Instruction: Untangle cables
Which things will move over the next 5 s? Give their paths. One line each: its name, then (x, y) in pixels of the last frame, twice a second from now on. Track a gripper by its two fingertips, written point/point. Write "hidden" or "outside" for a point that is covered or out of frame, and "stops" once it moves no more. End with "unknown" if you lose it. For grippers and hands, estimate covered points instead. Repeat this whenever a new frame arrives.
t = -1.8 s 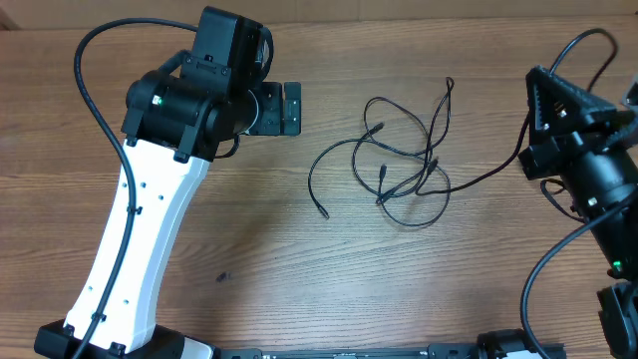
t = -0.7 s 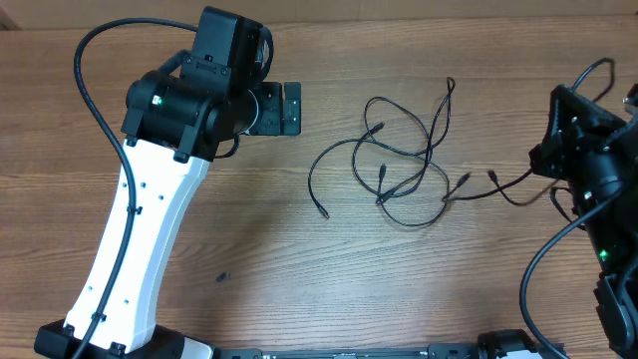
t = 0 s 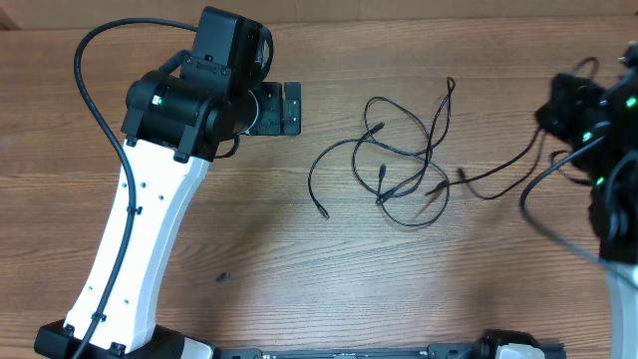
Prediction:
black cable: (523, 155) (564, 178) (595, 201) (590, 217) stops
black cable with silver plug: (389, 153) (389, 153) (389, 153) (389, 153) (389, 153) (389, 153) (389, 153) (389, 152) (386, 145) (411, 102) (429, 63)
thin black cable: (406, 166) (406, 166) (406, 166) (406, 166) (406, 166) (406, 166) (406, 166) (406, 166) (404, 163) (410, 144) (414, 130)
robot's right gripper: (569, 83)/(569, 83) (627, 138)/(627, 138) outside outside (625, 108)/outside (504, 72)/(539, 97) (436, 70)/(465, 96) (450, 79)/(452, 82) (443, 74)/(443, 74) outside outside

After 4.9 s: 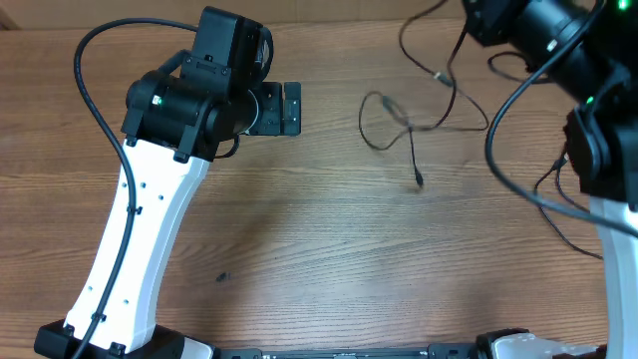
black cable with silver plug: (436, 60) (402, 76) (408, 96) (448, 115) (447, 115) (445, 115) (444, 120) (468, 113) (450, 87) (491, 95) (499, 87)
thin black cable: (417, 125) (405, 151) (400, 166) (404, 170) (415, 172) (425, 175) (434, 176) (433, 176) stops
robot's right gripper: outside outside outside outside outside (491, 25)/(491, 25) (532, 34)/(532, 34) outside outside outside outside

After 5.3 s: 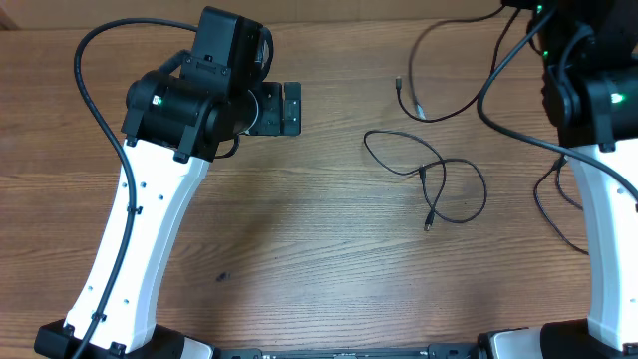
black cable with silver plug: (459, 60) (533, 100) (561, 132) stops
robot's right gripper: outside (636, 7)/(636, 7) outside outside outside outside (553, 34)/(605, 60) (426, 88)/(477, 92) (364, 127)/(410, 124) (349, 145)/(391, 142) (350, 157)/(389, 155)

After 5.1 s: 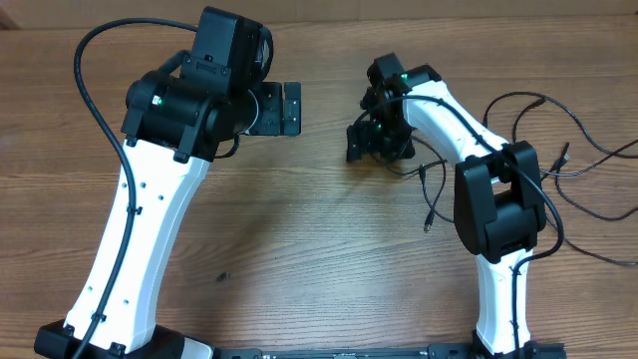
thin black cable: (429, 177) (431, 178) (376, 99) (361, 45) (483, 84) (507, 80) (525, 82) (543, 84) (555, 84) (558, 81) (562, 79)
robot's right gripper: (353, 159)/(385, 158) (369, 156)/(369, 156) (344, 40)/(344, 40) outside outside outside outside outside outside outside outside

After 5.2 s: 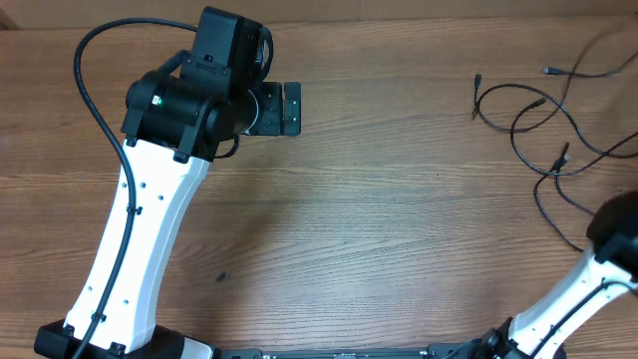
robot's left gripper: (236, 109)/(295, 109) (236, 109)/(295, 109) (236, 109)/(295, 109) (235, 109)/(295, 109) (236, 109)/(295, 109) (236, 109)/(295, 109) (236, 109)/(295, 109) (236, 109)/(295, 109) (235, 110)/(295, 109) (209, 105)/(274, 104) (186, 76)/(258, 73)
robot's right gripper: outside outside (514, 4)/(579, 23) (491, 45)/(555, 61) stops

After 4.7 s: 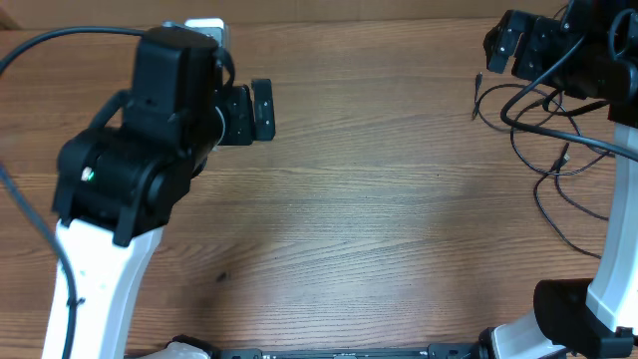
robot's left gripper: (198, 97)/(266, 94) (182, 63)/(256, 62) (133, 118)/(206, 121) (130, 190)/(191, 186) (157, 206)/(208, 197) (159, 216)/(210, 206) stops
robot's right gripper: (491, 45)/(555, 61) (491, 45)/(555, 61) (491, 45)/(555, 61) (490, 45)/(555, 61) (491, 45)/(555, 61) (491, 45)/(555, 61) (490, 45)/(555, 61) (490, 45)/(555, 61) (490, 45)/(555, 61) (499, 36)/(566, 53) (513, 20)/(585, 35)

